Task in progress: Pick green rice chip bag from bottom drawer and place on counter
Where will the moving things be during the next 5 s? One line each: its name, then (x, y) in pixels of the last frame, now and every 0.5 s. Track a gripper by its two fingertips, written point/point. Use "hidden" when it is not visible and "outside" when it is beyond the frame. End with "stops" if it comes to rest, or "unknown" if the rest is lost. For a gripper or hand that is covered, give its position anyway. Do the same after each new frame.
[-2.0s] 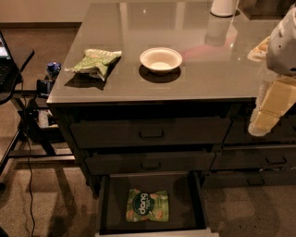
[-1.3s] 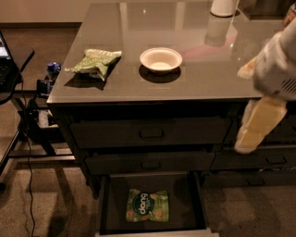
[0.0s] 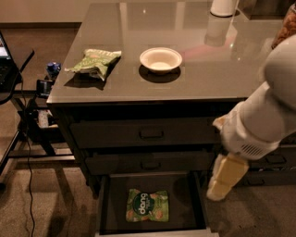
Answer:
robot gripper: (213, 197)/(214, 123) (195, 214)/(197, 146) (187, 217)/(190, 154) (177, 222)/(181, 163) (170, 225)/(174, 168) (165, 226)/(171, 172) (162, 231)/(168, 179) (163, 233)/(169, 187) (160, 234)/(167, 188) (156, 232)/(164, 189) (153, 230)/(162, 189)

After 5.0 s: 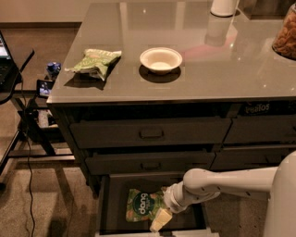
robot gripper: (153, 230)/(162, 189) (154, 235)/(163, 196) (155, 235)/(163, 199) (152, 235)/(160, 197) (145, 227)/(153, 189) (144, 227)/(152, 189) (142, 225)/(150, 188) (141, 223)/(149, 187) (142, 223)/(149, 187) (143, 223)/(149, 187) (144, 222)/(149, 187)

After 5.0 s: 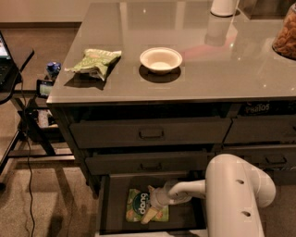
green Dang rice chip bag: (147, 206) (147, 206) (148, 206) (148, 205) (148, 206) (148, 207) (148, 207) (149, 207) (152, 202) (154, 204) (159, 205)
robot gripper: (144, 222)/(149, 187) (146, 224)/(150, 188) (148, 225)/(152, 189) (148, 224)/(152, 191) (148, 221)/(152, 193) (148, 218)/(151, 196) (148, 218)/(151, 196) (149, 217)/(152, 196) (151, 211)/(156, 192) (152, 213)/(157, 193) (157, 213)/(163, 194)

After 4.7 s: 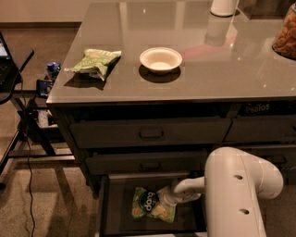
green Dang rice chip bag: (154, 205) (161, 205) (168, 205) (173, 205) (175, 203) (183, 195) (186, 192) (189, 190) (195, 187) (201, 178) (203, 175)
robot gripper: (153, 213)/(158, 194) (159, 213)/(165, 194) (166, 213)/(173, 193) (170, 213)/(178, 193) (173, 211)/(180, 191) (180, 204)/(187, 183) (183, 201)/(190, 180) (185, 199)/(193, 177) (191, 196)/(200, 173) (196, 189)/(206, 164) (198, 186)/(208, 162)

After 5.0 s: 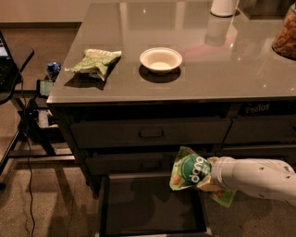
green Dang rice chip bag: (203, 175) (208, 169) (214, 163) (221, 159) (226, 155) (229, 150) (236, 141) (239, 131) (237, 117) (235, 103) (233, 87)
robot gripper: (198, 186)/(208, 162) (202, 180)/(213, 155) (208, 175)/(221, 149) (215, 171)/(229, 144) (221, 168)/(236, 140) (223, 164)/(241, 136) (230, 155)/(249, 127) (232, 145)/(253, 117) (231, 131)/(251, 102) (229, 116)/(249, 88) (225, 101)/(246, 74)

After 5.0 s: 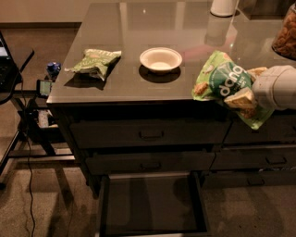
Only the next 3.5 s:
green Dang rice chip bag: (233, 87) (229, 76) (227, 68) (225, 64) (221, 67) stops
robot gripper: (225, 101)/(246, 74) (222, 88)/(242, 61) (220, 78)/(239, 52) (217, 74)/(236, 49) (213, 75)/(230, 52) stops

